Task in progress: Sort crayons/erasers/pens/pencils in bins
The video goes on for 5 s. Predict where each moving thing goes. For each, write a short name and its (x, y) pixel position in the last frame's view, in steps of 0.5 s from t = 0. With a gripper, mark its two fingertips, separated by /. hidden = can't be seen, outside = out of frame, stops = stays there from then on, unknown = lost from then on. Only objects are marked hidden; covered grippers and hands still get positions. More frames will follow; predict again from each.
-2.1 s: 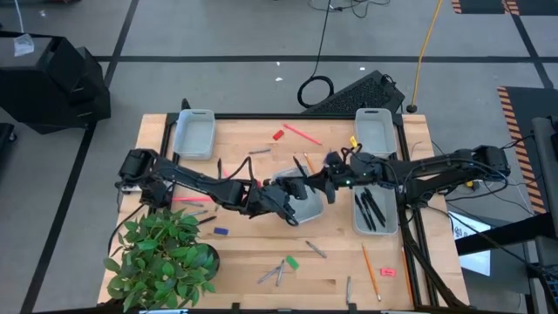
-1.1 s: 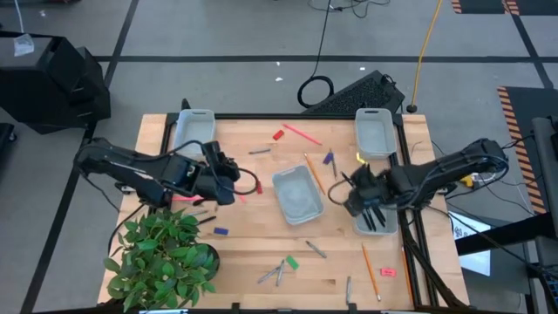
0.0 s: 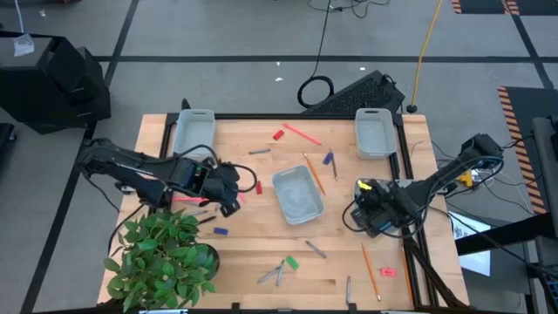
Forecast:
black pen: (219, 173) (219, 173) hidden hidden hidden (261, 160) (269, 163) (273, 149) (278, 141) (282, 138) (295, 141)
gray crayon: (218, 201) (218, 201) (218, 201) (218, 201) (224, 203) (229, 205) stops
robot's left gripper: (229, 181)/(235, 192) (222, 188)/(232, 195) (216, 184)/(227, 187) (215, 183)/(222, 184) (214, 184)/(216, 185) (241, 170)/(242, 171) (271, 166)/(272, 168) (272, 146)/(273, 148) (282, 138)/(283, 140) (283, 136)/(284, 138) (279, 134)/(282, 138)
robot's right gripper: (360, 201)/(366, 197) (328, 207)/(330, 200) (319, 213)/(321, 206) (318, 212)/(320, 204) (318, 225)/(318, 217) (302, 211)/(303, 200) (282, 175)/(287, 165) (276, 152)/(281, 143) (279, 148)/(284, 138) (281, 142)/(285, 135) (283, 137)/(284, 136)

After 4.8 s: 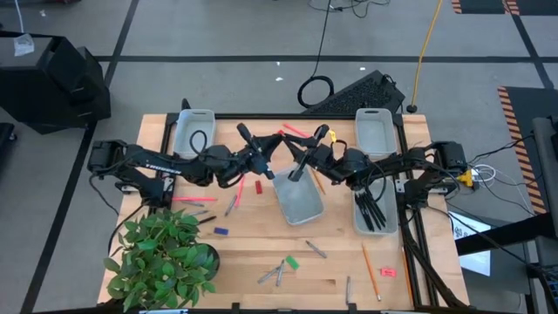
black pen: (284, 137) (312, 146) hidden hidden (370, 209) stops
black pen: (203, 222) (203, 222) (203, 222) (203, 222) (203, 222) (203, 222) (203, 222) (204, 221) (211, 220) (228, 222) (244, 224)
robot's left gripper: (283, 136)/(284, 138) (259, 133)/(266, 146) (233, 140)/(242, 154) (237, 155)/(244, 170) (205, 184)/(210, 198) (191, 208)/(198, 222) (199, 211)/(205, 224) (204, 216)/(207, 221) (212, 210)/(212, 212) (236, 194)/(236, 194) (259, 202)/(262, 211)
robot's right gripper: (283, 137)/(284, 135) (294, 138)/(295, 137) (348, 172)/(350, 171) (372, 211)/(373, 211) (369, 203)/(373, 199) (350, 183)/(354, 178) (351, 185)/(355, 180) (351, 187)/(354, 181) (350, 187)/(354, 181) (341, 194)/(344, 187) (339, 198)/(341, 191)

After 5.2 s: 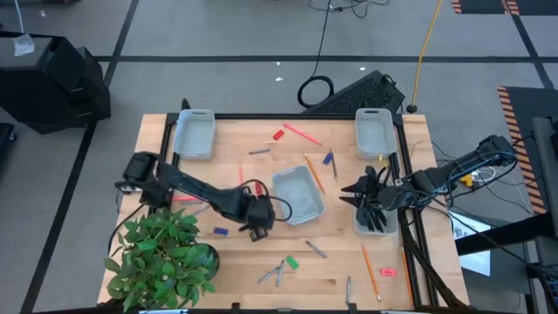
black pen: (251, 224) (248, 222) (244, 220) (274, 184) (297, 167) (296, 157) (309, 173) (311, 177) (312, 181) (313, 181) hidden
robot's left gripper: (257, 208)/(260, 217) (255, 217)/(258, 222) (252, 215)/(253, 216) (275, 184)/(276, 185) (300, 166)/(300, 167) (301, 159)/(300, 160) (313, 178)/(313, 177) (316, 182)/(315, 182) (316, 188)/(315, 188) (305, 171)/(300, 172) (242, 132)/(246, 145)
robot's right gripper: (339, 198)/(341, 191) (339, 198)/(341, 191) (338, 198)/(340, 190) (321, 195)/(322, 187) (307, 191)/(307, 178) (319, 192)/(320, 188) (314, 191)/(314, 187) (310, 192)/(310, 190) (310, 192)/(310, 191) (311, 190)/(311, 189) (359, 204)/(360, 203)

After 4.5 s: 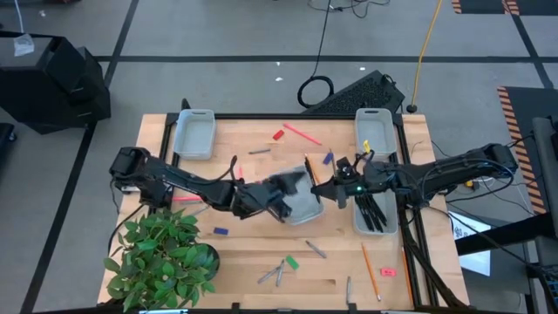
black pen: (313, 181) hidden hidden hidden hidden (385, 213) stops
robot's left gripper: (305, 171)/(300, 172) (242, 132)/(246, 145) (237, 140)/(243, 152) (231, 147)/(238, 159) (233, 152)/(241, 163) (238, 149)/(246, 158) (238, 150)/(246, 160) (240, 157)/(248, 167) (241, 162)/(249, 172) (235, 159)/(242, 168) (235, 158)/(242, 167)
robot's right gripper: (311, 190)/(311, 189) (359, 204)/(360, 203) (376, 219)/(378, 219) (374, 216)/(380, 214) (344, 187)/(349, 182) (316, 155)/(323, 148) (335, 168)/(342, 162) (333, 171)/(339, 169) (336, 172)/(338, 171) (344, 160)/(344, 160) (362, 128)/(362, 128)

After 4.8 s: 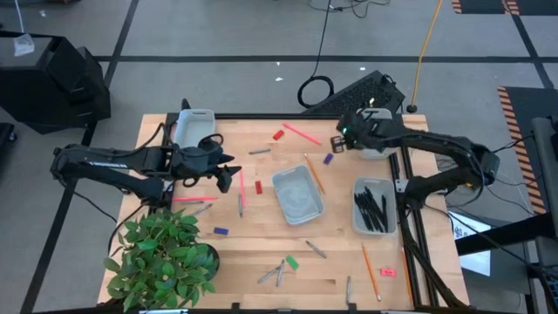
robot's right gripper: (349, 139)/(350, 138) (374, 130)/(374, 130) (373, 134)/(377, 131) (355, 170)/(360, 166) (356, 255)/(359, 249) (373, 270)/(379, 264) (368, 263)/(372, 260) (360, 269)/(361, 268) (341, 225)/(342, 224) (355, 126)/(356, 125) (369, 125)/(370, 124)

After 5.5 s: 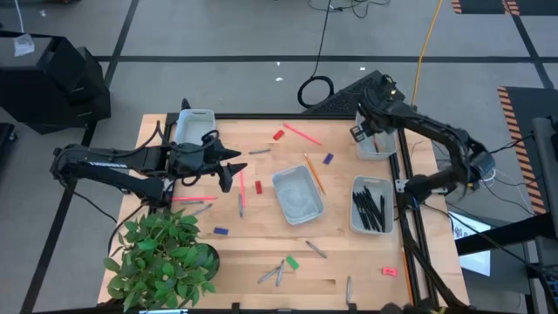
robot's right gripper: (368, 127)/(373, 125) (358, 184)/(363, 178) (381, 282)/(385, 274) (399, 299)/(401, 287) (412, 291)/(412, 279) (395, 290)/(395, 279) (407, 280)/(407, 269) (409, 280)/(408, 269) (403, 281)/(403, 270) (396, 279)/(403, 271) (395, 273)/(400, 268)

